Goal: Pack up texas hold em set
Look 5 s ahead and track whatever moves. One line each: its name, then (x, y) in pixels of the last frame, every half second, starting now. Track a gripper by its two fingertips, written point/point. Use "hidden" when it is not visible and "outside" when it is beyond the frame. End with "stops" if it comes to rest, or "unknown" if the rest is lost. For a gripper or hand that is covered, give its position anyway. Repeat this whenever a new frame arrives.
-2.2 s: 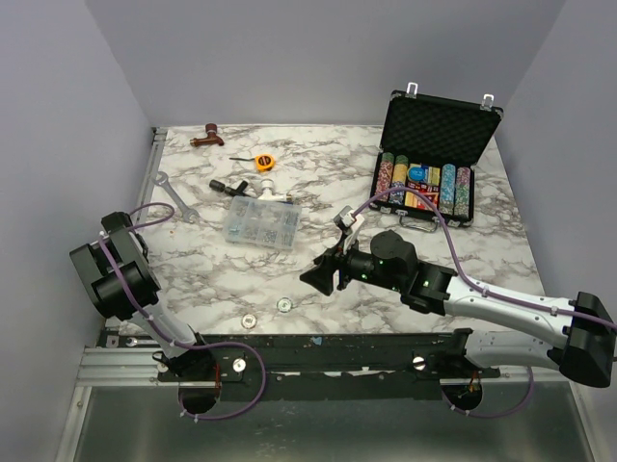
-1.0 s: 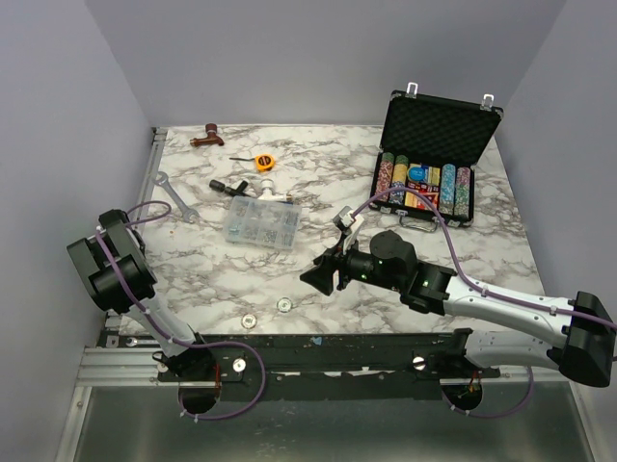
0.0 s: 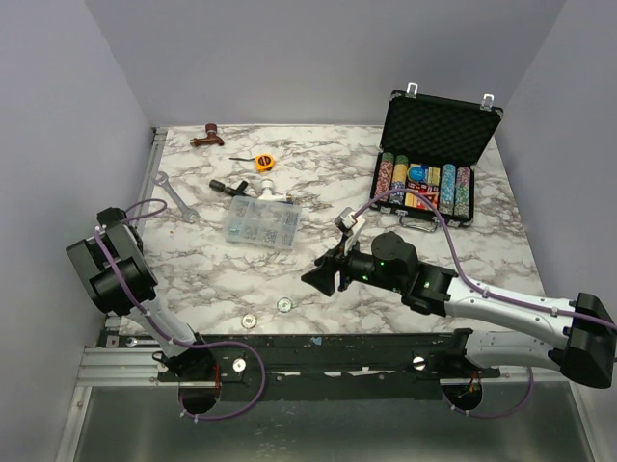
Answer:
grey-white poker chip: hidden hidden (306, 191) (330, 203) (338, 213) (342, 214) hidden hidden hidden hidden hidden
robot's left gripper: (111, 291)/(111, 291) (102, 271)/(102, 271) (273, 189)/(273, 189) (324, 204)/(324, 204) (333, 213)/(333, 213) (337, 215)/(337, 215) (306, 190)/(329, 204) (280, 180)/(312, 192) (281, 182)/(314, 193) stops
robot's right gripper: (302, 275)/(314, 261) (304, 270)/(317, 257) (323, 251)/(347, 241) (334, 220)/(346, 217) (344, 215)/(343, 211) (343, 219)/(343, 219) (388, 188)/(388, 188) (451, 205)/(451, 205) (452, 207)/(452, 207) (447, 204)/(447, 205) (448, 203)/(449, 210)

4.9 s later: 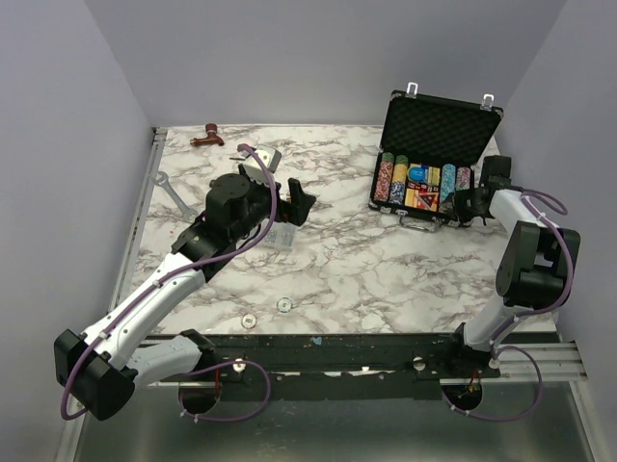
robot's left gripper: (282, 185)/(314, 197) (285, 187)/(317, 200) (287, 189)/(318, 201) (287, 189)/(319, 202) (287, 189)/(319, 202) (281, 211)/(312, 214) (242, 302)/(270, 282) (233, 328)/(255, 307) (239, 325)/(256, 310) (248, 324)/(262, 311) (251, 322)/(264, 310)
robot's right gripper: (446, 204)/(447, 210) (450, 204)/(454, 217) (446, 204)/(450, 216) (446, 196)/(450, 208) (450, 186)/(455, 199) (371, 193)/(392, 202) (353, 212)/(373, 216) (354, 208)/(374, 211) stops

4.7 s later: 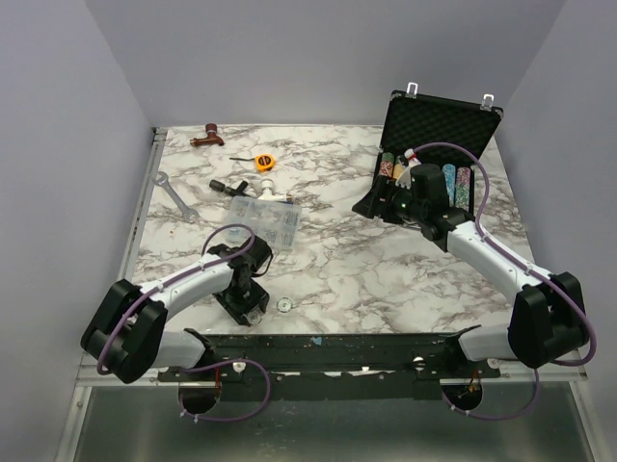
white poker chip: (255, 317) (255, 316) (256, 315) (257, 313) (261, 296) (277, 273) (303, 255) (320, 249) (327, 250) (328, 250) hidden
robot's left gripper: (250, 323)/(262, 312) (250, 322)/(266, 307) (251, 322)/(262, 308) (252, 319)/(260, 309) (254, 300)/(263, 292) (270, 277)/(279, 270) (302, 255)/(311, 248) (317, 254)/(326, 246) (326, 253)/(335, 245) (328, 254)/(336, 246) (323, 256)/(341, 241)
robot's right gripper: (354, 208)/(372, 211) (354, 208)/(372, 211) (354, 208)/(372, 211) (353, 208)/(372, 212) (353, 208)/(372, 212) (353, 213)/(371, 216) (341, 250)/(355, 252) (331, 248)/(340, 249) (329, 252)/(335, 253) (331, 250)/(332, 251) (334, 249)/(334, 249)

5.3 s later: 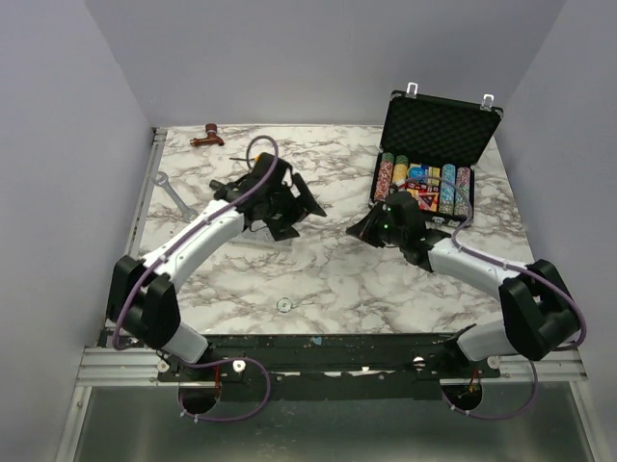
robot's left gripper: (299, 232)/(323, 213) (265, 197)/(288, 189) (274, 202)/(294, 198) (277, 203)/(296, 199) (278, 203)/(296, 199) (281, 204)/(299, 201) (300, 237)/(323, 238) (273, 296)/(301, 300) (273, 303)/(295, 307) (277, 303)/(295, 308) (278, 303)/(294, 308)
robot's right gripper: (351, 229)/(351, 229) (394, 194)/(394, 194) (385, 200)/(385, 200) (382, 196)/(382, 197) (381, 200)/(381, 203) (376, 185)/(381, 192) (349, 211)/(363, 215) (353, 217)/(375, 220) stops

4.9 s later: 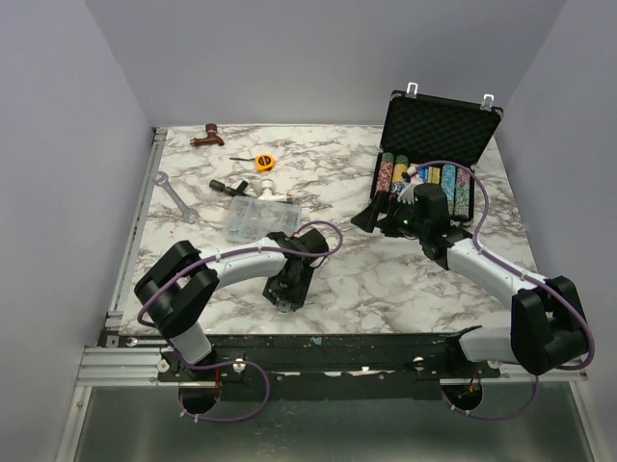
robot's left gripper: (277, 303)/(294, 308) (281, 303)/(292, 307) (287, 285)/(298, 289) (306, 233)/(316, 240) (300, 226)/(308, 234) (301, 229)/(310, 236) (302, 233)/(311, 241) (302, 235)/(311, 242) (303, 237)/(307, 241) (277, 206)/(304, 222) (266, 200)/(296, 214)
robot's right gripper: (353, 219)/(375, 223) (353, 221)/(376, 225) (358, 222)/(381, 228) (356, 225)/(375, 234) (337, 216)/(350, 224) (316, 223)/(324, 228) (306, 231)/(310, 234) (302, 236)/(303, 237) (303, 239)/(303, 239) (355, 215)/(355, 215) (407, 202)/(407, 202)

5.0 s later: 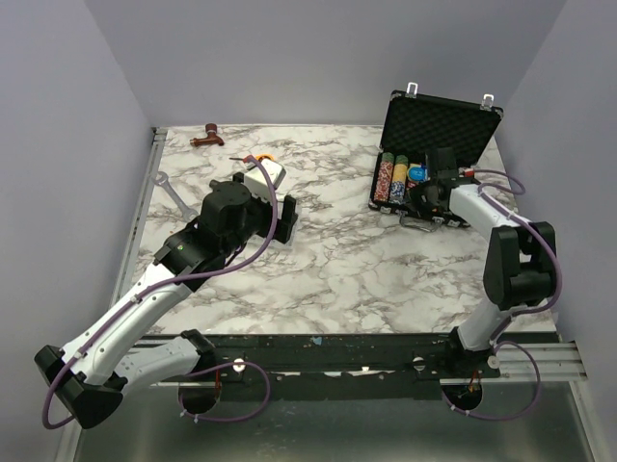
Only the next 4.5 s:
robot's right gripper: (407, 202)/(407, 202) (404, 199)/(404, 199) (399, 196)/(400, 200) (399, 190)/(402, 200) (404, 174)/(424, 190) (434, 127)/(450, 154) (462, 80)/(464, 113) (455, 82)/(458, 111) (449, 100)/(453, 126) (449, 114)/(455, 140)

